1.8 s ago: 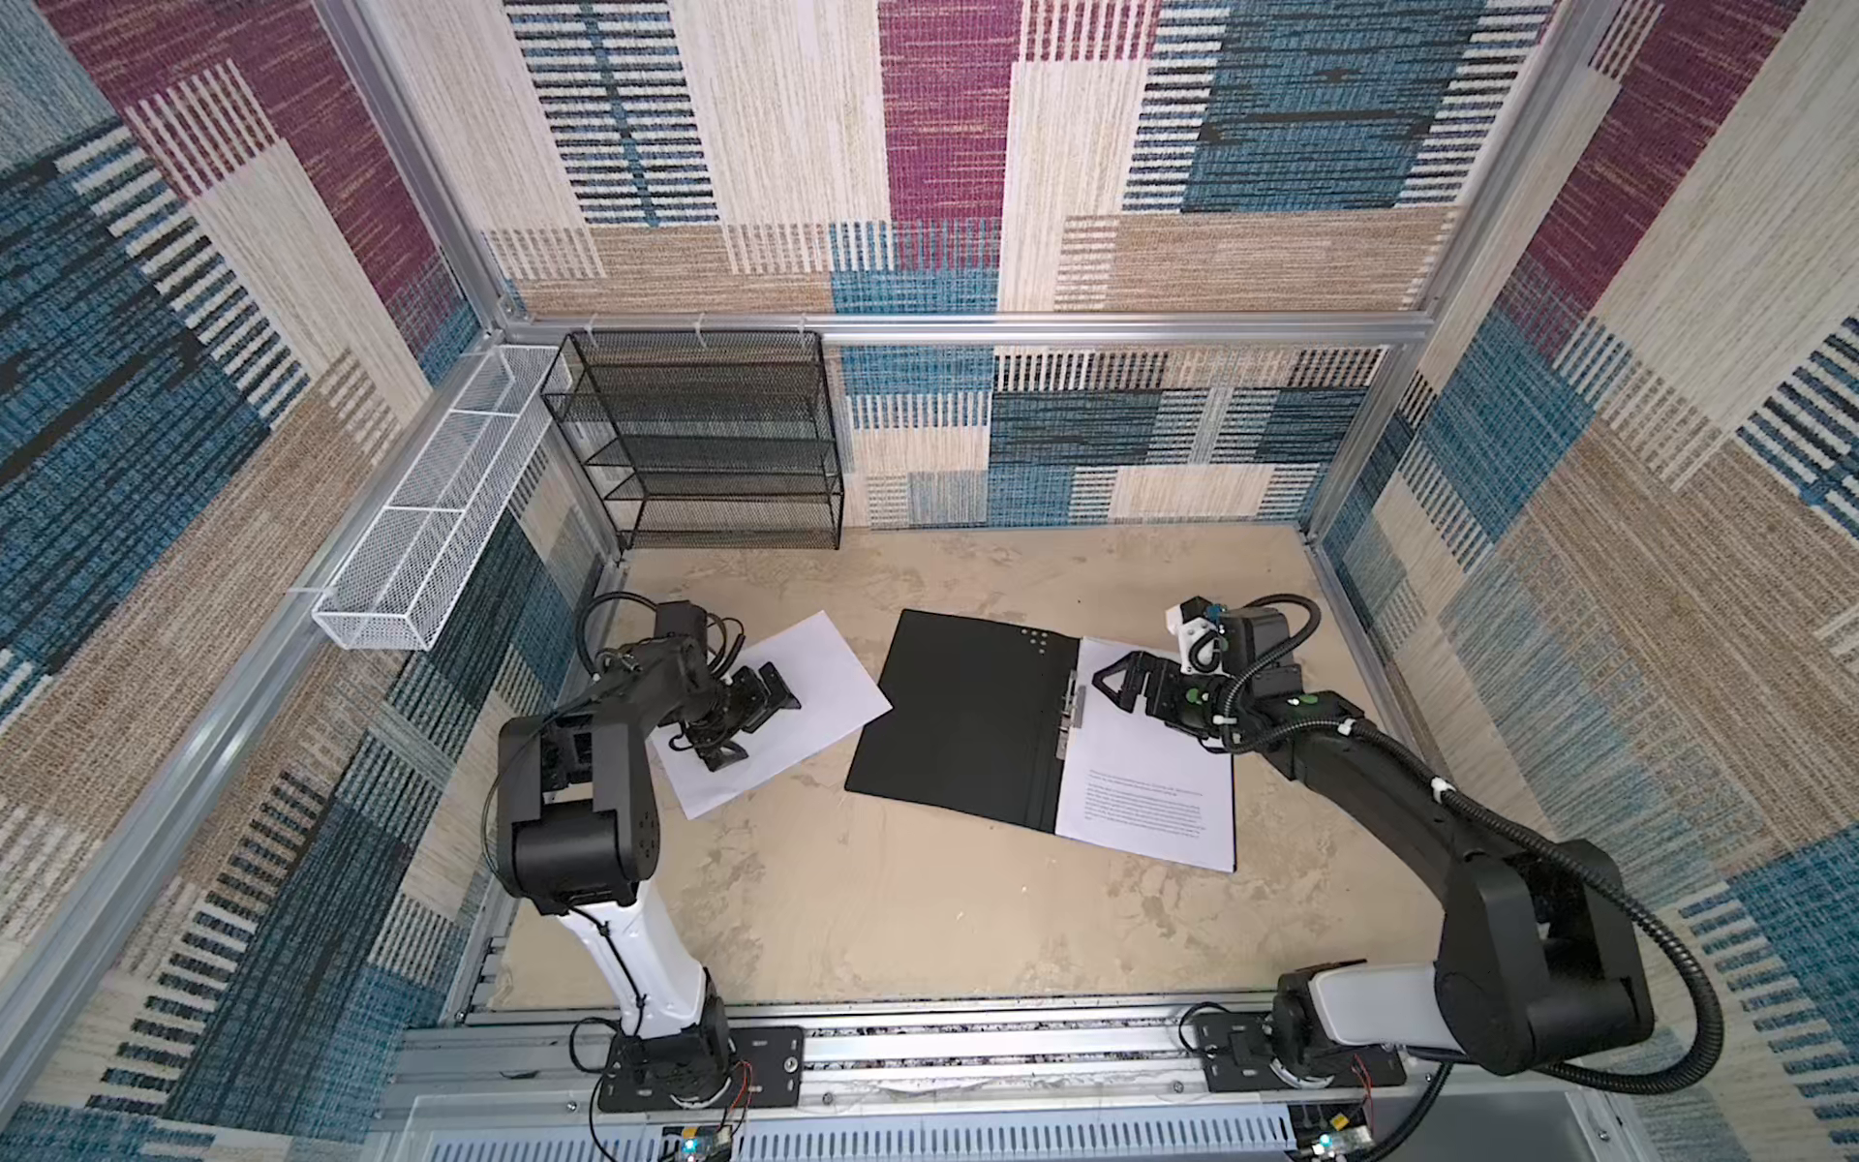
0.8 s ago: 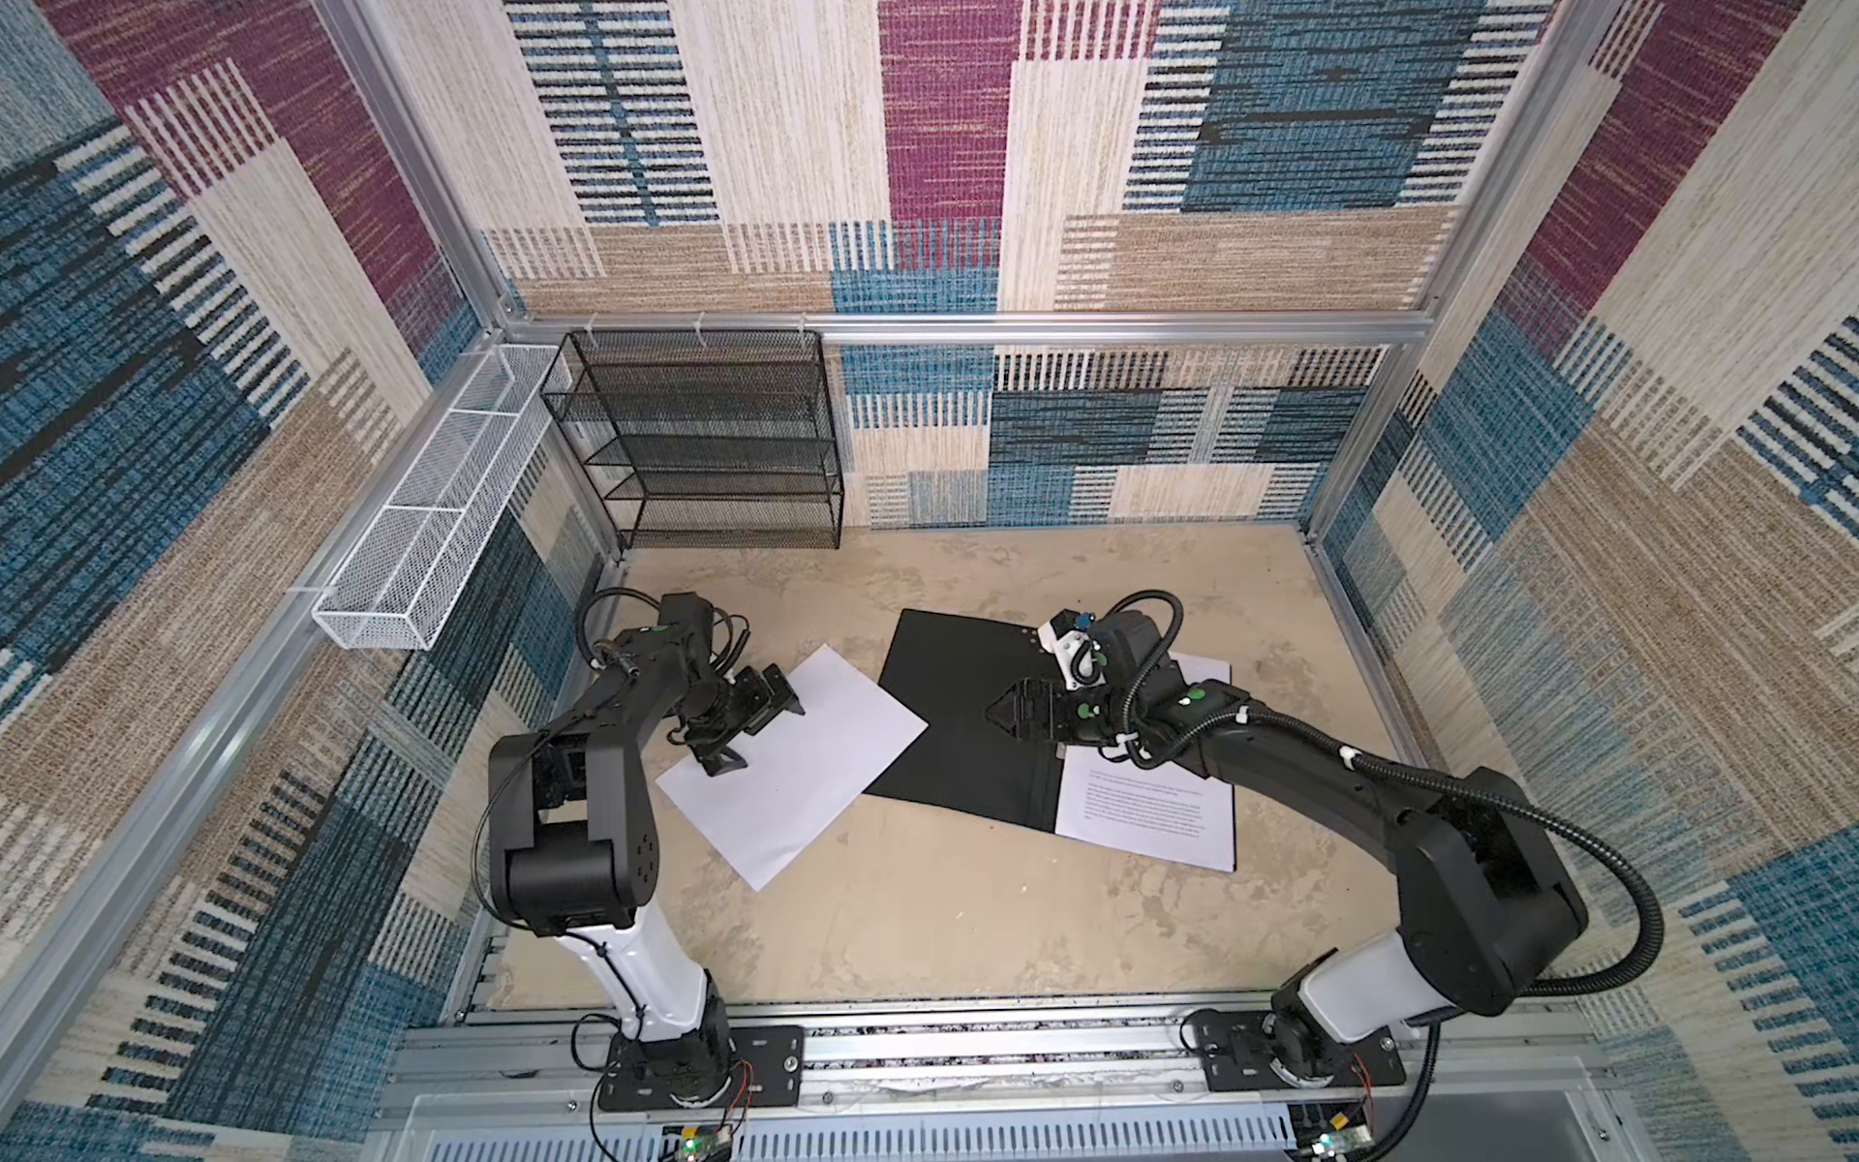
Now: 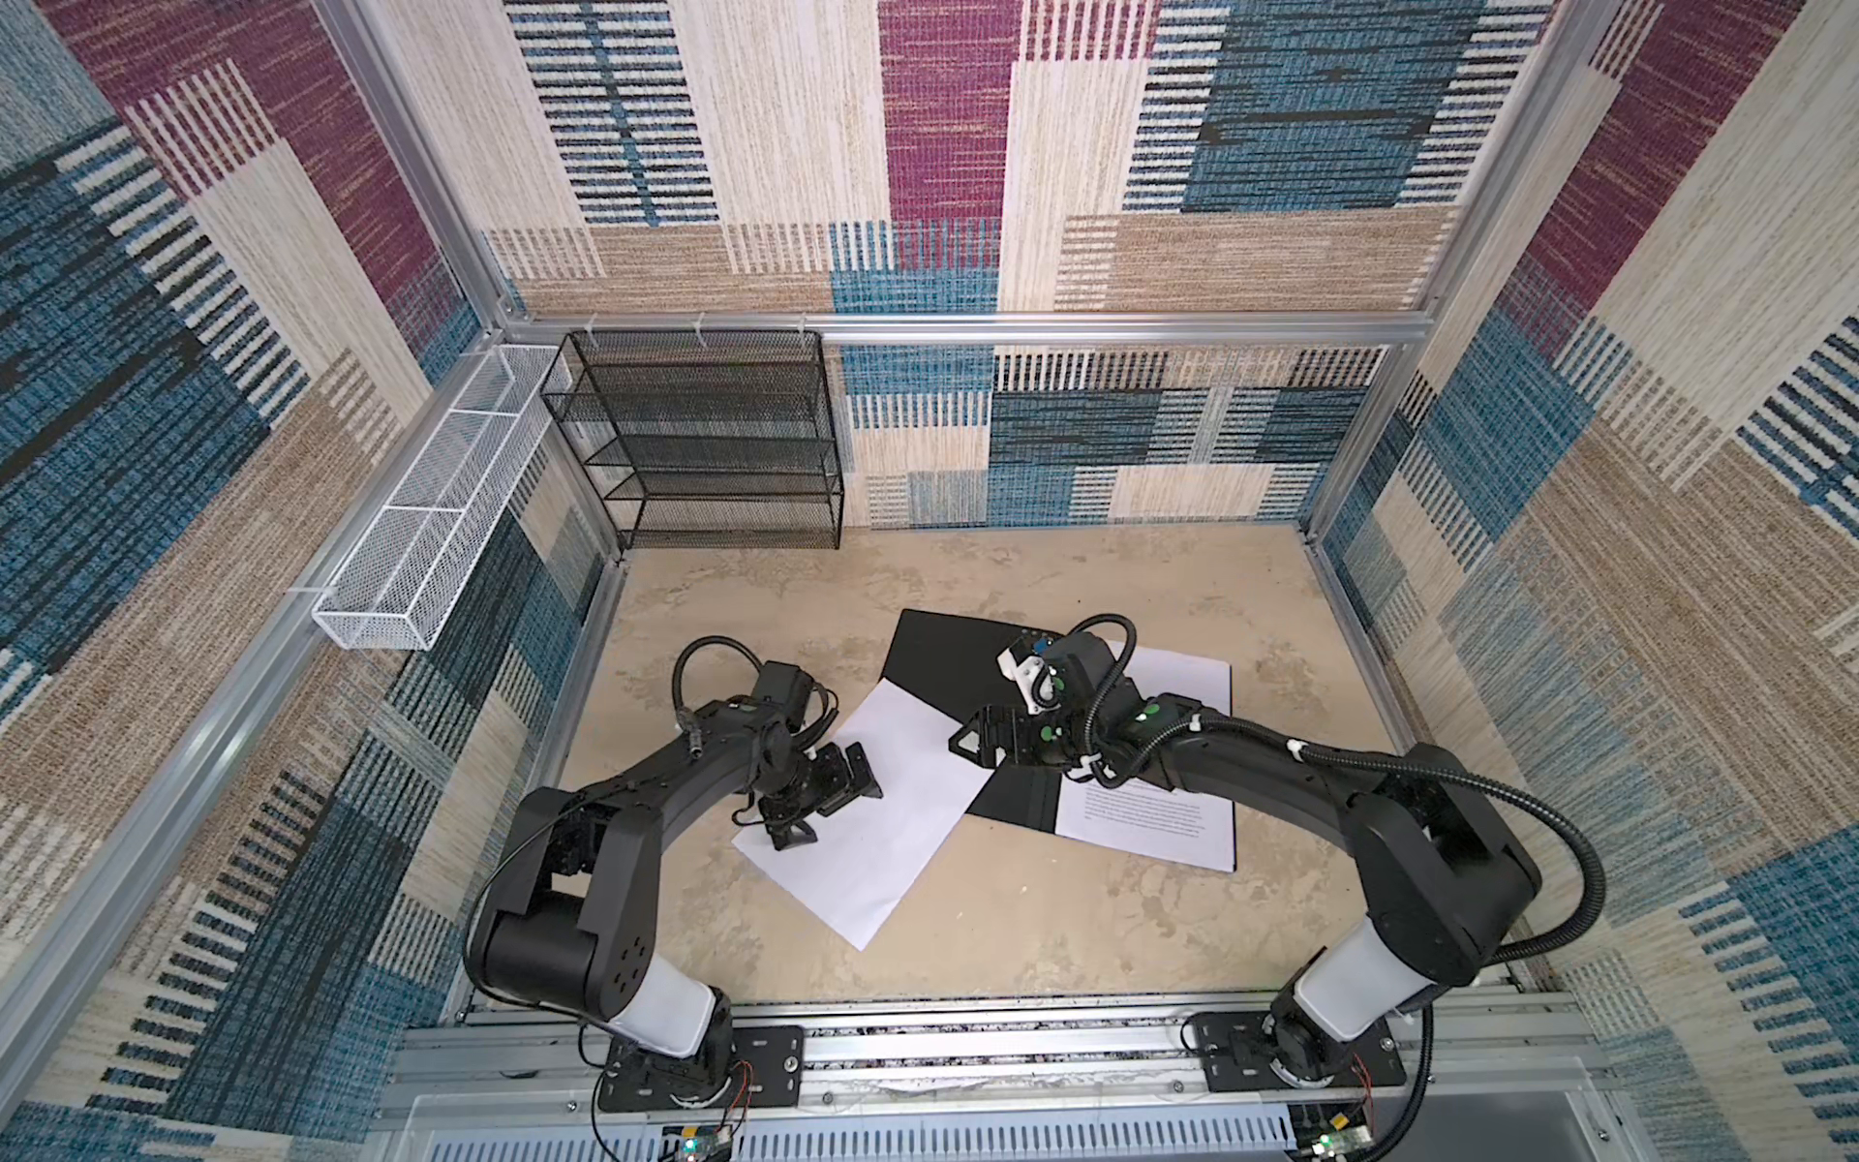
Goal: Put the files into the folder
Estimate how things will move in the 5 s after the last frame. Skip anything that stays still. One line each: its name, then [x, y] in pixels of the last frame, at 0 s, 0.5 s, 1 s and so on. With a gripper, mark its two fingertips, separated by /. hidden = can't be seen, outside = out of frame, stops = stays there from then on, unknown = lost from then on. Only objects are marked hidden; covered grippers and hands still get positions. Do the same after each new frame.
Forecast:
blank white paper sheet: [869, 808] [869, 808] [881, 806] [889, 799] [891, 794] [893, 791] [896, 788] [978, 745] [1112, 674] [1147, 736] [1148, 749]
left gripper: [880, 793]/[816, 840] [866, 774]/[806, 825] [868, 774]/[814, 826] [876, 777]/[826, 831] [876, 774]/[829, 831] [873, 771]/[831, 831] [870, 768]/[833, 831] [867, 734]/[831, 793] [866, 680]/[828, 729] [876, 693]/[837, 740] [877, 697]/[840, 743]
right gripper: [950, 744]/[985, 767] [948, 758]/[981, 777] [936, 766]/[968, 783] [924, 774]/[963, 791] [925, 780]/[963, 797] [932, 783]/[960, 798] [938, 786]/[957, 798] [1023, 744]/[1036, 754] [1159, 671]/[1171, 680] [1197, 709]/[1206, 720] [1200, 726]/[1211, 738]

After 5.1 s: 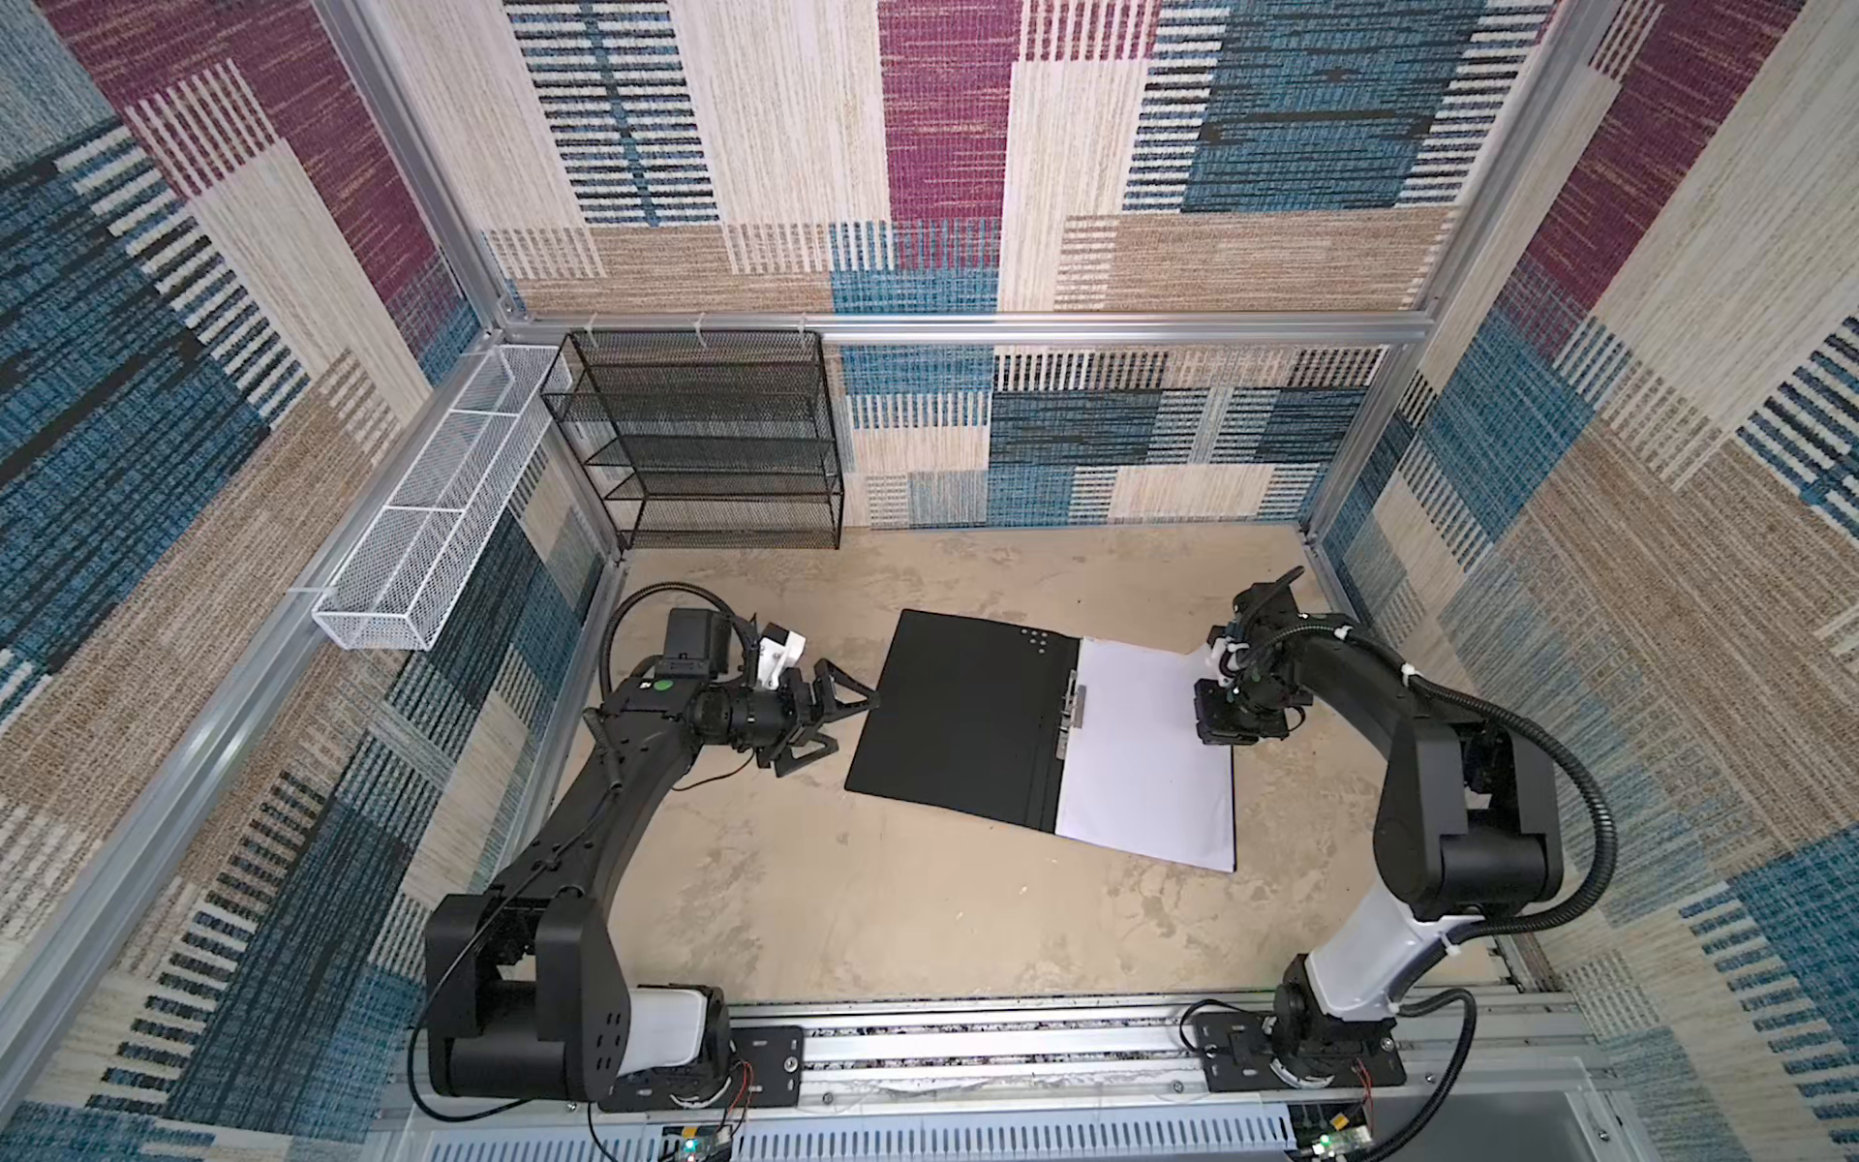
blank white paper sheet: [1147, 749] [1147, 751] [1147, 752] [1147, 752] [1147, 752] [1147, 752] [1138, 752] [1098, 748] stops
orange folder with black interior: [1049, 735] [1049, 735] [1049, 735] [1049, 735] [1049, 735] [1049, 735] [1039, 737] [999, 744] stops
left gripper: [877, 697]/[840, 744] [881, 702]/[844, 748] [885, 708]/[848, 752] [897, 708]/[860, 752] [938, 689]/[905, 734] [970, 676]/[941, 723] [959, 692]/[929, 738] [904, 718]/[875, 765] [881, 710]/[854, 762] [909, 682]/[888, 731] [909, 688]/[886, 741]
right gripper: [1200, 729]/[1211, 741] [1187, 729]/[1209, 737] [1175, 729]/[1207, 732] [1168, 723]/[1207, 725] [1186, 691]/[1216, 701] [1196, 665]/[1219, 683] [1168, 660]/[1192, 681] [1118, 643]/[1143, 666] [1073, 616]/[1091, 643] [981, 647]/[1001, 671] [964, 665]/[988, 683]

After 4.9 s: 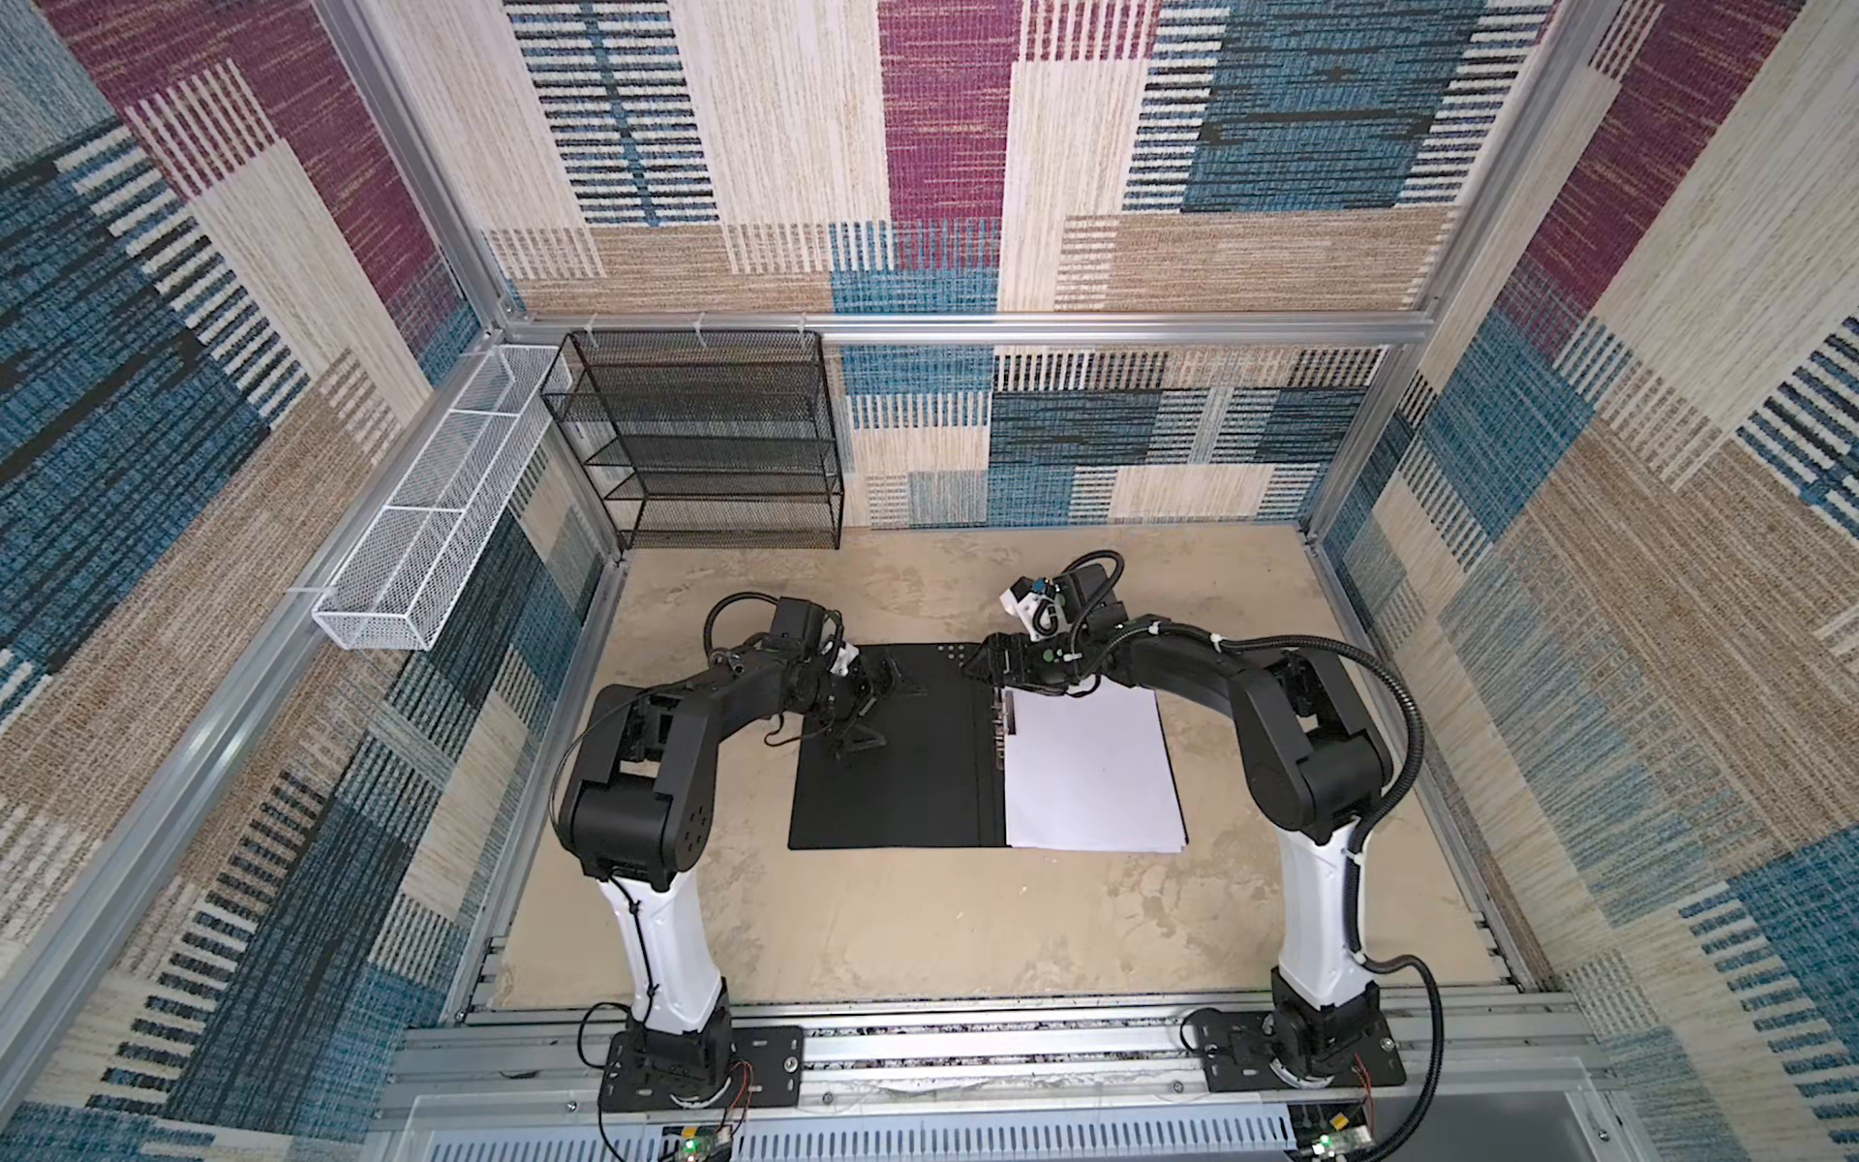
left gripper: [909, 688]/[886, 741] [907, 688]/[886, 741] [906, 688]/[886, 741] [931, 678]/[896, 725] [949, 673]/[907, 713] [952, 676]/[912, 711] stops
right gripper: [964, 665]/[988, 683] [962, 665]/[988, 683] [963, 662]/[984, 683] [985, 682]/[1004, 702] [998, 697]/[1013, 716] [996, 697]/[1003, 718] [993, 697]/[993, 720] [993, 700]/[993, 720] [995, 709]/[997, 724] [996, 720]/[1002, 729] [998, 738]/[1008, 747]

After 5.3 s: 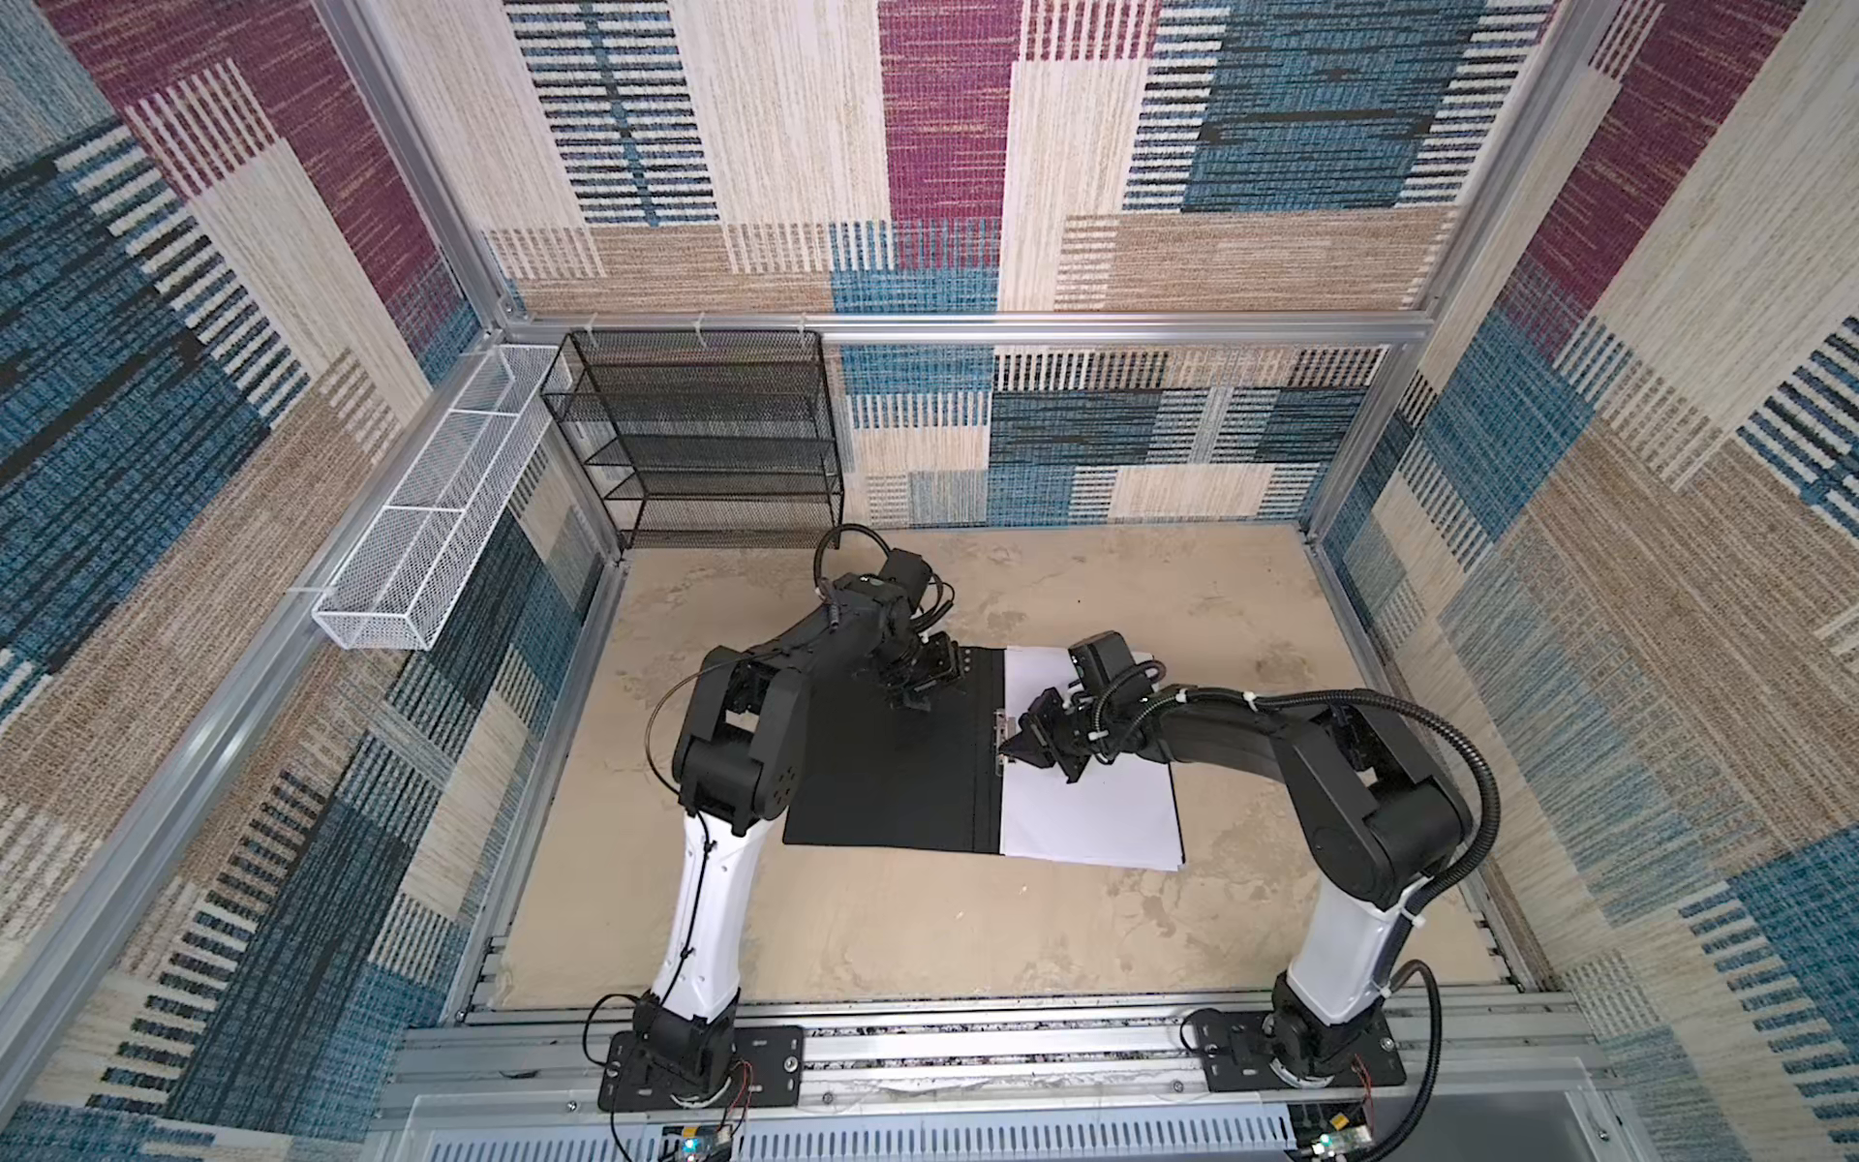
right gripper: [996, 747]/[1008, 755] [999, 749]/[1011, 758] [1002, 752]/[1014, 761] [1002, 752]/[1014, 761] [1008, 735]/[1019, 747] [1022, 726]/[1034, 741] [1011, 713]/[1018, 729] stops

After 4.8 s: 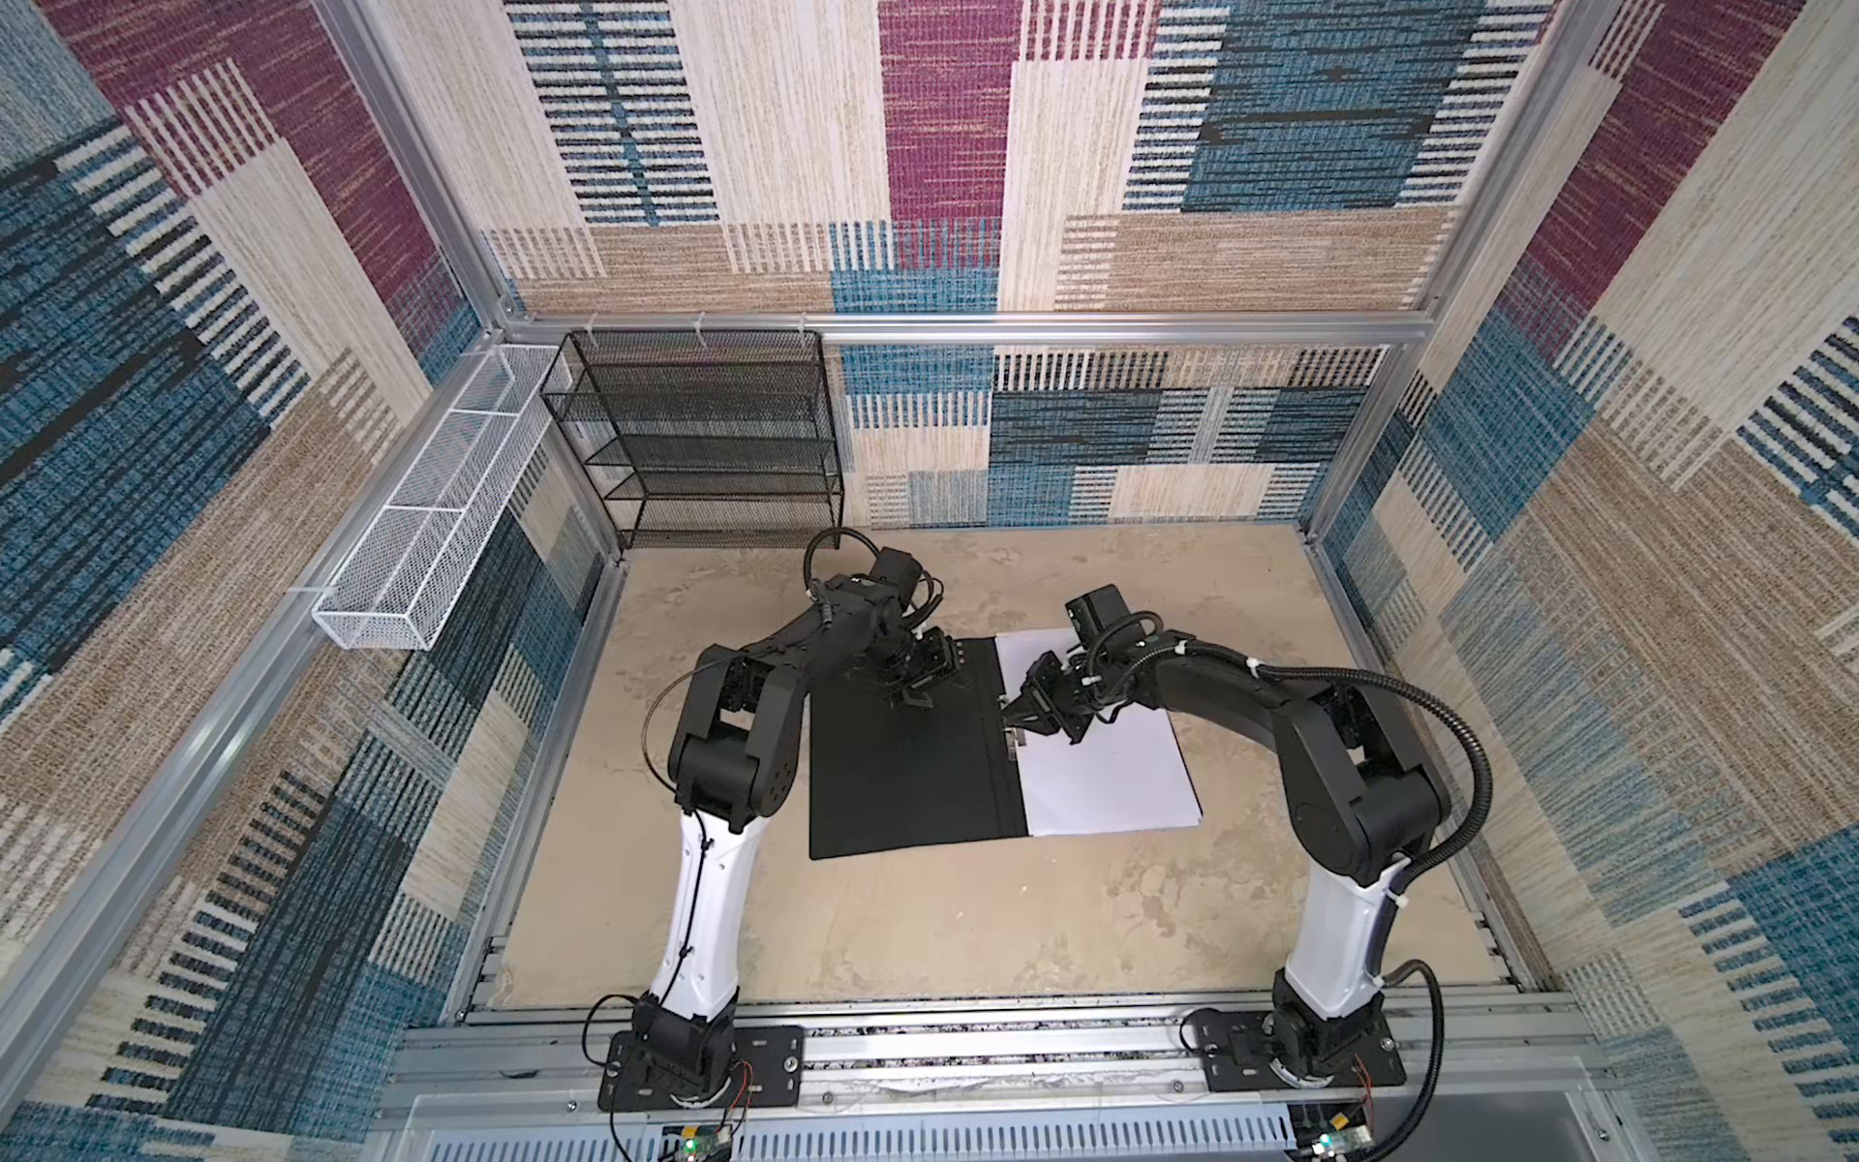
right gripper: [1002, 709]/[1005, 723] [1002, 715]/[1008, 726] [1010, 731]/[1018, 741] [1015, 745]/[1026, 754] [1020, 753]/[1032, 762] [1028, 755]/[1039, 764] [1036, 755]/[1048, 764] [1035, 750]/[1046, 759] [1030, 743]/[1041, 755] stops

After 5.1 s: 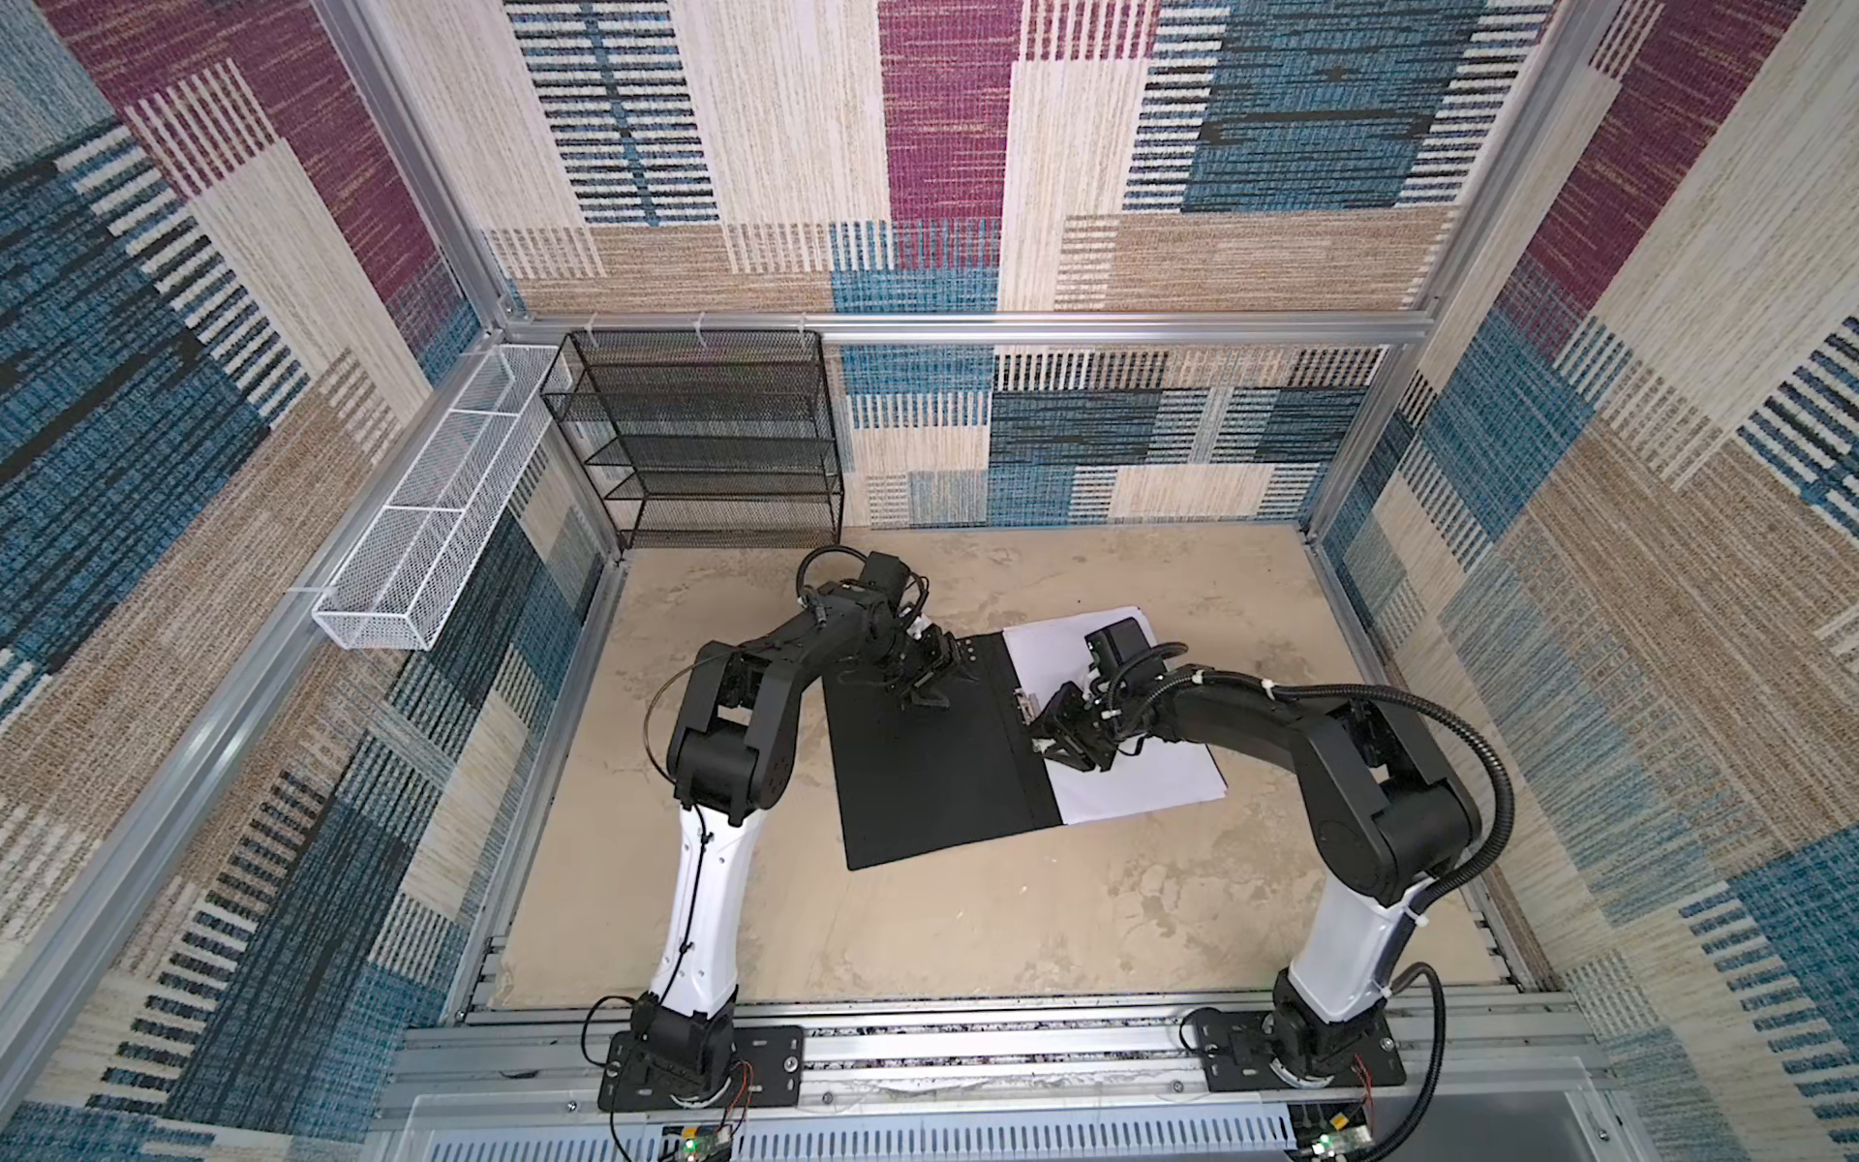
blank white paper sheet: [1112, 712] [1112, 712] [1112, 712] [1114, 712] [1114, 709] [1092, 707] [1072, 709] hidden hidden hidden hidden
left gripper: [967, 668]/[947, 703] [985, 677]/[947, 706] [883, 700]/[831, 726] [872, 706]/[829, 741] [864, 709]/[828, 749] [877, 658]/[839, 700] [923, 607]/[881, 650] [1001, 605]/[956, 649] [1053, 611]/[1006, 653] [1001, 645]/[952, 681] [950, 680]/[898, 709]
right gripper: [1025, 729]/[1040, 755] [1057, 665]/[1112, 709] [1147, 645]/[1171, 668] [1142, 656]/[1167, 679] [1137, 661]/[1165, 686] [1117, 662]/[1146, 690] [1103, 654]/[1134, 685] [1116, 626]/[1153, 663] [1118, 616]/[1158, 655] [1073, 674]/[1111, 705] [1028, 732]/[1063, 755]

